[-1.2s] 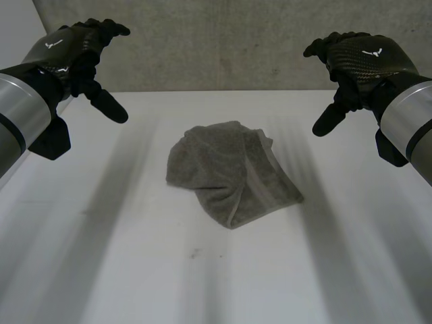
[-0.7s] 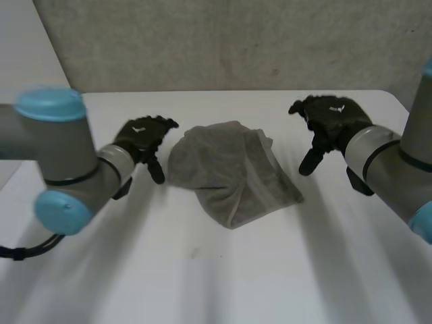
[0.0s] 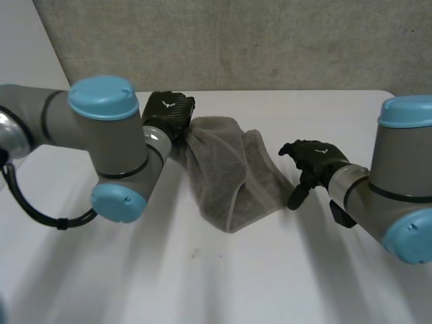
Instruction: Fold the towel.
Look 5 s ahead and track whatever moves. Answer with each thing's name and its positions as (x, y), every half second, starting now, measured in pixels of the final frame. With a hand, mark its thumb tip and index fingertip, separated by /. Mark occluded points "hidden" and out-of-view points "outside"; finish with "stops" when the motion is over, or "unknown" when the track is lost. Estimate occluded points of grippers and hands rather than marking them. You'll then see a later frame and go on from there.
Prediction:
gray towel: (229, 173) (218, 174) (228, 199) (240, 218) (242, 208) (242, 191) (245, 172) (263, 142) (263, 171) (254, 181) (246, 191)
left robot hand: (180, 140)/(188, 131) (172, 167)/(183, 150) (181, 209)/(188, 153) (201, 232)/(219, 166) (207, 218)/(229, 172) (201, 190)/(216, 163) (189, 169)/(199, 151) (154, 174)/(163, 128) (169, 196)/(184, 137) (149, 195)/(161, 151) (128, 194)/(138, 164)
right robot hand: (292, 207)/(280, 153) (247, 155)/(243, 127) (254, 176)/(244, 156) (278, 218)/(264, 196) (288, 203)/(275, 182) (287, 170)/(275, 151) (284, 148)/(272, 130) (271, 170)/(254, 148) (279, 191)/(259, 163) (293, 213)/(272, 173) (307, 234)/(285, 183)

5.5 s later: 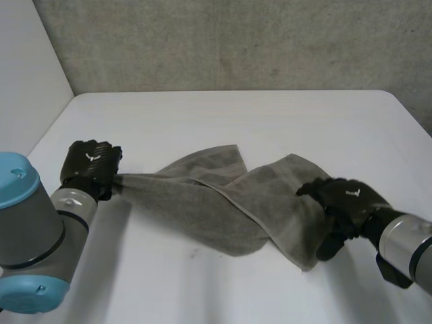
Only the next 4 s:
gray towel: (238, 201) (236, 202) (234, 200) (233, 199) (233, 199) (227, 201) (216, 204) (209, 81) (210, 135)
left robot hand: (108, 192)/(115, 178) (103, 199)/(109, 182) (104, 201)/(110, 184) (104, 203)/(111, 186) (105, 205)/(112, 188) (92, 210)/(102, 192) (70, 215)/(84, 197) (81, 14)/(86, 2) (105, 138)/(111, 125)
right robot hand: (321, 256)/(298, 192) (308, 271)/(292, 234) (307, 253)/(295, 232) (311, 241)/(300, 224) (310, 239)/(301, 221) (329, 229)/(315, 210) (362, 213)/(337, 192) (359, 3)/(351, 0) (324, 134)/(311, 120)

